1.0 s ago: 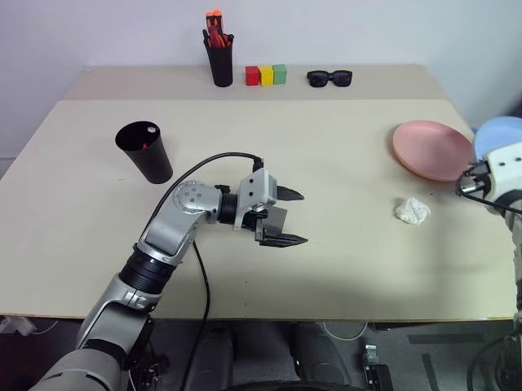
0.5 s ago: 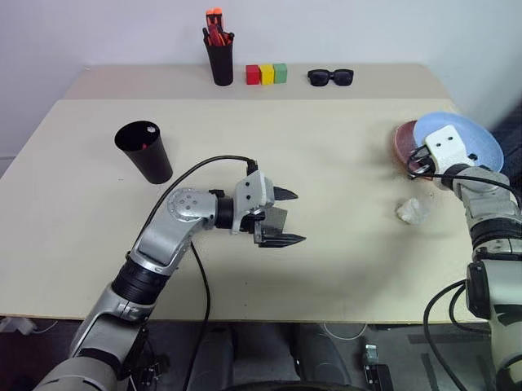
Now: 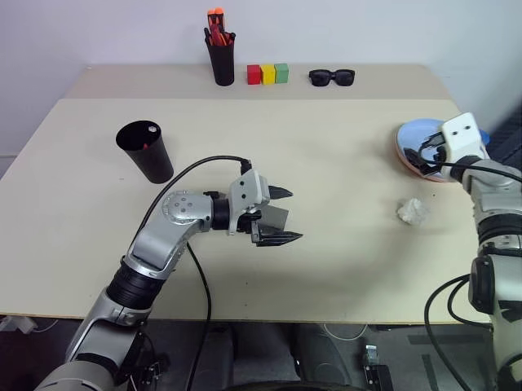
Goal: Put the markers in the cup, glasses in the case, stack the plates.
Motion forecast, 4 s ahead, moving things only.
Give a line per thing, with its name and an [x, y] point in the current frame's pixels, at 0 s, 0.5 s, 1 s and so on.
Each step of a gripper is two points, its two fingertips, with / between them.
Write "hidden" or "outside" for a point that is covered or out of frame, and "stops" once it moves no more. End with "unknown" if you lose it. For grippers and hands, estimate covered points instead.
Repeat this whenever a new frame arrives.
crumpled white paper: [413, 211] [413, 211] [413, 211] [424, 167] [434, 151] [431, 152] [427, 156] stops
left gripper: [294, 194]/[303, 235] [300, 196]/[307, 237] [298, 196]/[306, 236] [296, 195]/[304, 236] [287, 190]/[298, 229] [261, 165]/[282, 196] [227, 146]/[257, 170] [164, 205]/[195, 233] [130, 239]/[162, 266]
right gripper: [409, 147]/[404, 150] [445, 180]/[419, 193] [427, 203]/[403, 214] [430, 165]/[412, 174] [435, 147]/[421, 155] [420, 153]/[399, 167] [406, 161]/[376, 184] [405, 213]/[382, 241] [418, 235]/[392, 260]

